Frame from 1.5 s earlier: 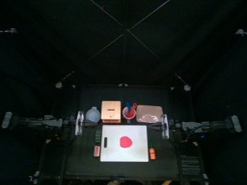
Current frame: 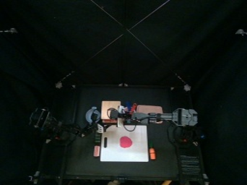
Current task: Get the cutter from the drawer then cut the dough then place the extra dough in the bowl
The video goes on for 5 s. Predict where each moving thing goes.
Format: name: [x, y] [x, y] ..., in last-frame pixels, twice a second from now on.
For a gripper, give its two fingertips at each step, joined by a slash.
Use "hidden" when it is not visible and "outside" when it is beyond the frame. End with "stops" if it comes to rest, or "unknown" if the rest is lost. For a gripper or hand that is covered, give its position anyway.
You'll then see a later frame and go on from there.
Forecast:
left gripper: [109, 124]/[110, 126] [109, 124]/[110, 126] [108, 124]/[110, 126] [107, 123]/[108, 124] [106, 122]/[108, 123] [109, 124]/[111, 125] [112, 124]/[115, 125] [110, 123]/[115, 125] [110, 122]/[115, 123] stops
right gripper: [112, 115]/[112, 121] [111, 114]/[111, 119] [110, 113]/[110, 117] [111, 112]/[111, 116] stops

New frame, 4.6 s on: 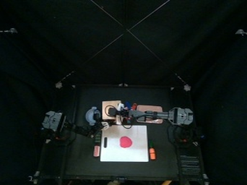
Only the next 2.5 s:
left gripper: [110, 121]/[114, 122] [111, 122]/[113, 122] [111, 124]/[113, 125] [111, 127]/[113, 127] [111, 128]/[113, 129] [110, 127]/[115, 129]

